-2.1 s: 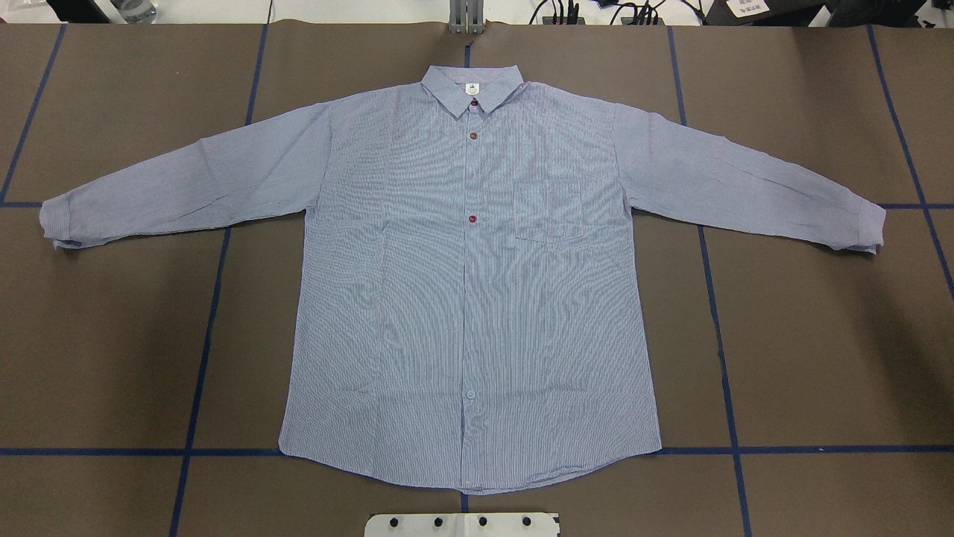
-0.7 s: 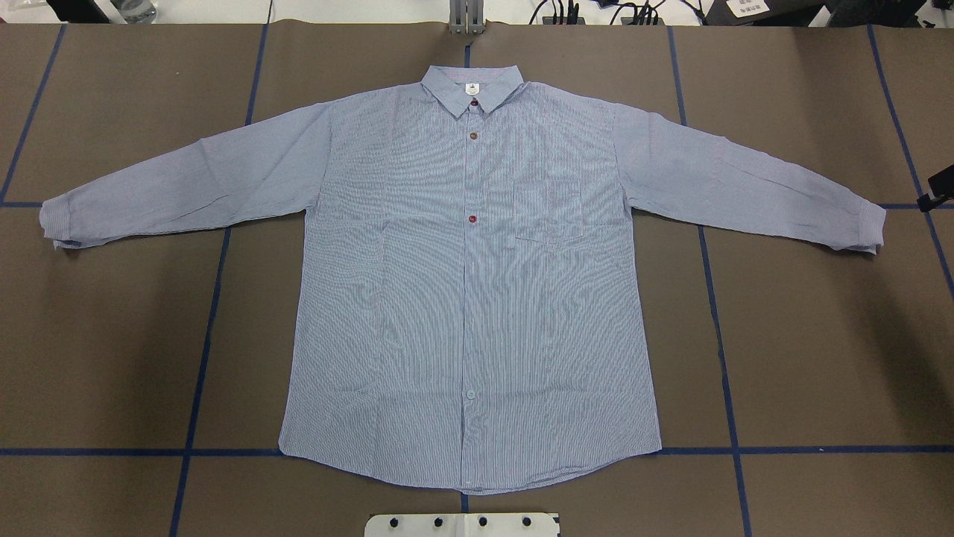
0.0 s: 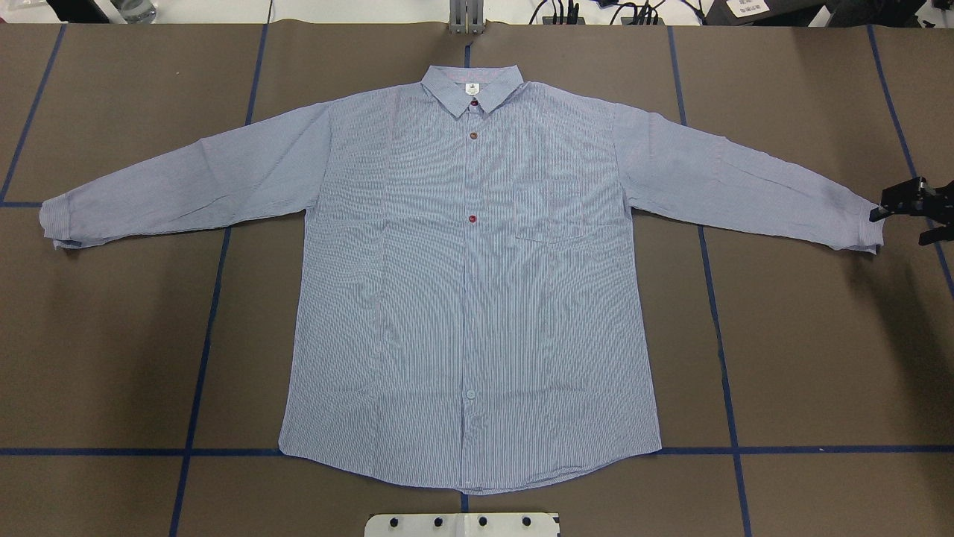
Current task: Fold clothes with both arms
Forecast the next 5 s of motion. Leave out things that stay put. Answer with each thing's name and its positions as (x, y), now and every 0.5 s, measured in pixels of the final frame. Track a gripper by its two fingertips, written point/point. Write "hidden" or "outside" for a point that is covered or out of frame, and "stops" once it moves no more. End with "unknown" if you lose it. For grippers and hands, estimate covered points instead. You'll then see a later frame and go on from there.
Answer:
blue striped shirt: (468, 265) (468, 265) (468, 265) (468, 265) (467, 265) (462, 266) (448, 268) (439, 272) stops
robot's right gripper: (872, 218)/(918, 239) (856, 224)/(900, 250) (851, 227)/(890, 250) (851, 230)/(883, 249) (861, 234)/(862, 235) (822, 197)/(822, 198) (654, 144)/(654, 144) (518, 145)/(518, 146) (449, 136)/(450, 137) (424, 149)/(424, 149) (402, 151)/(422, 164)

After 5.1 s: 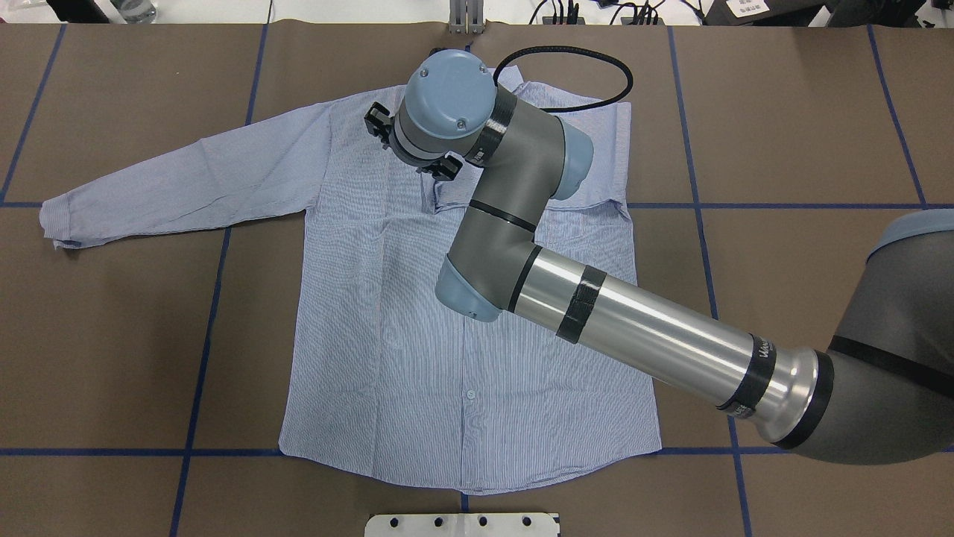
blue striped shirt: (432, 274) (432, 274) (432, 274) (432, 274) (432, 274) (432, 274) (434, 274) (439, 275) (451, 277) (462, 280) (468, 283)
robot's left gripper: outside outside/(17, 184) outside/(39, 202) (21, 234)/(57, 220) (36, 243)/(63, 232) (44, 244)/(63, 236) (57, 241)/(62, 239) (97, 224)/(97, 224) (238, 198)/(238, 197) (377, 168)/(377, 168) (465, 152)/(466, 152)
robot's right gripper: (391, 146)/(419, 166) (387, 143)/(434, 181) (447, 169)/(493, 206) (460, 173)/(505, 210) (468, 177)/(513, 213) (468, 176)/(513, 213) (468, 176)/(513, 213) (479, 165)/(524, 204) (553, 132)/(597, 172) (594, 123)/(639, 161) (630, 107)/(673, 147)

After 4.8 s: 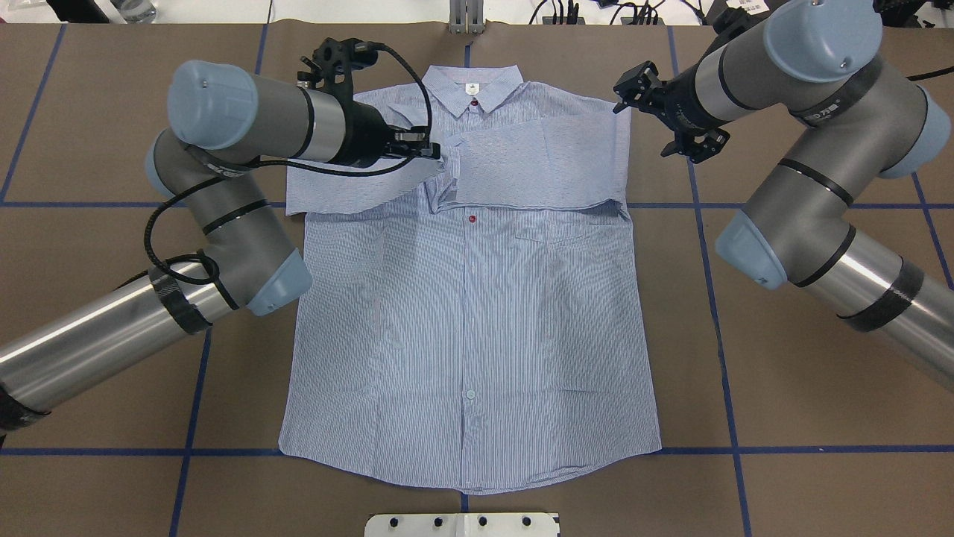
robot's left gripper: (438, 153)/(439, 153) (502, 150)/(503, 150) (529, 163)/(531, 163) (534, 165)/(568, 167) (502, 174)/(551, 176) (362, 207)/(403, 211) (281, 237)/(320, 239) (275, 237)/(313, 239) stops
robot's right gripper: (618, 111)/(662, 150) (644, 108)/(688, 147) (658, 113)/(701, 153) (666, 118)/(709, 157) (646, 164)/(691, 202) (602, 294)/(649, 328) (622, 396)/(671, 430) (633, 419)/(678, 451) (631, 421)/(666, 447) (634, 423)/(665, 446) (642, 432)/(660, 445)

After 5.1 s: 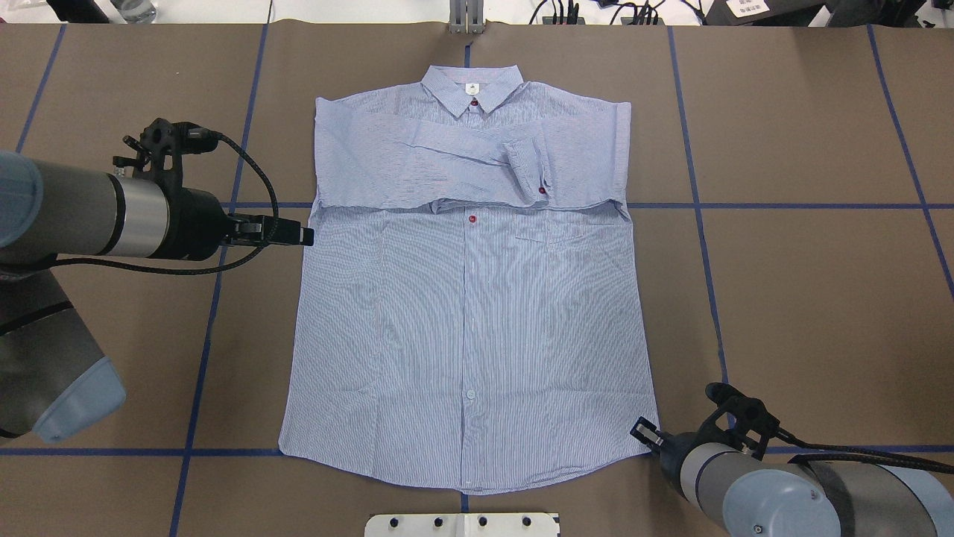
blue striped shirt: (471, 285) (471, 287) (471, 288) (471, 288) (471, 288) (471, 288) (471, 288) (472, 288) (473, 287) (474, 282) (473, 250)
robot's left gripper: (273, 237)/(312, 238) (265, 268)/(305, 259) (268, 367)/(317, 350) (270, 418)/(318, 401) (273, 444)/(314, 429) (275, 450)/(310, 436) (269, 450)/(302, 437) (275, 448)/(293, 441) (286, 442)/(286, 442) (291, 428)/(292, 428) (309, 315)/(309, 315)
robot's right gripper: (644, 434)/(659, 444) (650, 445)/(651, 445) (649, 446)/(650, 446) (649, 445)/(650, 446) (650, 445)/(651, 446) (651, 445)/(651, 445) (653, 444)/(654, 445) (655, 444)/(656, 445) (657, 443)/(657, 444) (658, 409)/(659, 409) (642, 328)/(643, 329)

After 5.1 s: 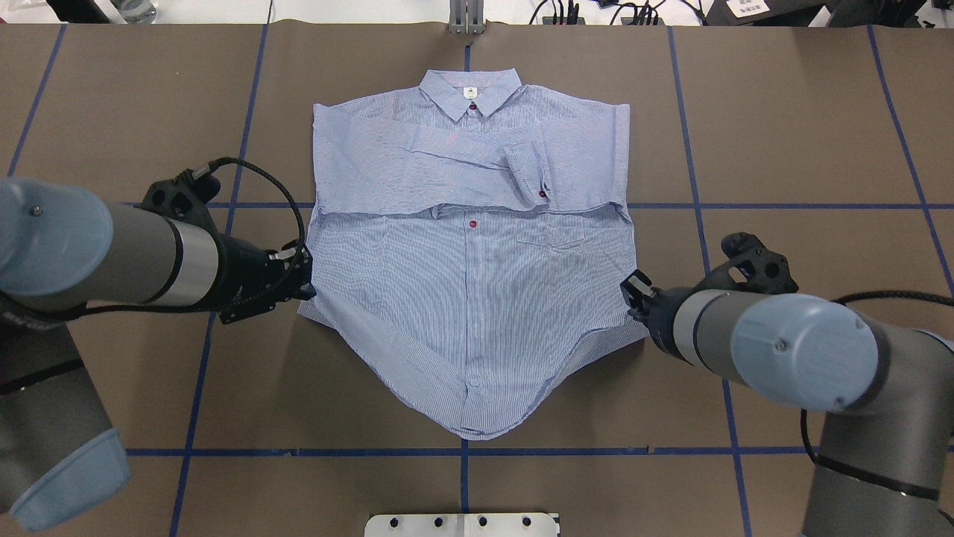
blue striped shirt: (473, 243) (471, 213) (470, 196) (470, 187) (469, 179) stops
robot's left gripper: (309, 294)/(310, 294) (283, 224)/(283, 224) (287, 183)/(288, 183) (293, 150)/(293, 149) (300, 123)/(301, 123) (313, 106)/(313, 106) (319, 103)/(319, 102) (296, 106)/(315, 86) (281, 98)/(301, 77) (267, 107)/(286, 85) (261, 111)/(280, 89)
robot's right gripper: (636, 312)/(637, 313) (648, 226)/(648, 227) (660, 179)/(661, 179) (643, 134)/(643, 135) (632, 101)/(633, 102) (624, 109)/(625, 109) (625, 117)/(626, 117) (616, 89)/(628, 108) (612, 84)/(637, 127) (626, 197)/(653, 239) (618, 241)/(646, 279)

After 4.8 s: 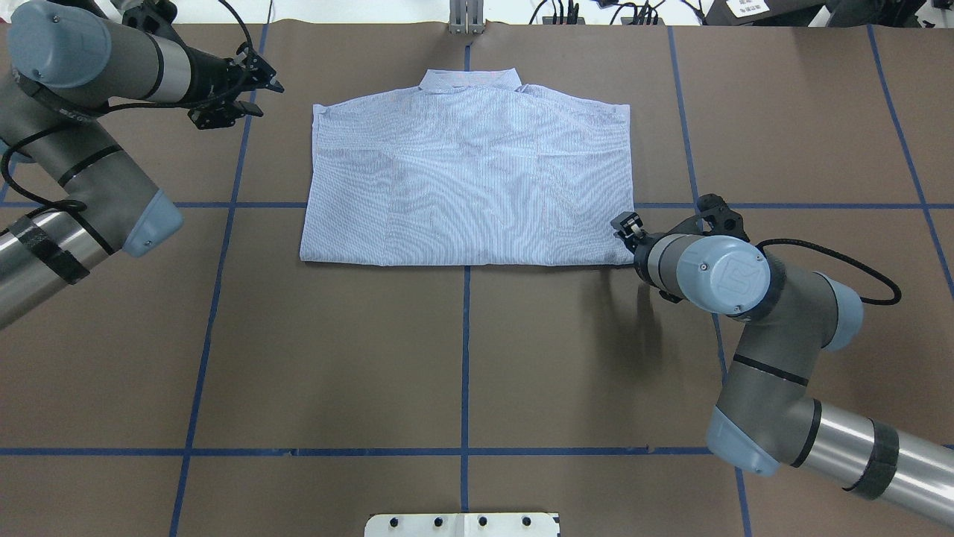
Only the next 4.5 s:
blue striped shirt: (470, 175) (470, 175) (470, 175) (470, 175) (474, 180) (501, 234) (534, 319) (547, 355) stops
robot's left gripper: (262, 110)/(281, 88) (259, 111)/(279, 89) (256, 114)/(275, 92) (254, 113)/(273, 91) (255, 112)/(274, 90) (259, 108)/(278, 86) (272, 119)/(291, 96) (312, 198)/(335, 173) (331, 282)/(358, 257) (332, 309)/(360, 285)
robot's right gripper: (620, 233)/(648, 272) (617, 246)/(642, 281) (620, 248)/(637, 271) (630, 253)/(631, 254) (632, 250)/(633, 250) (631, 338)/(632, 338) (632, 530)/(635, 532) (604, 524)/outside (578, 327)/(624, 379) (572, 275)/(617, 323)

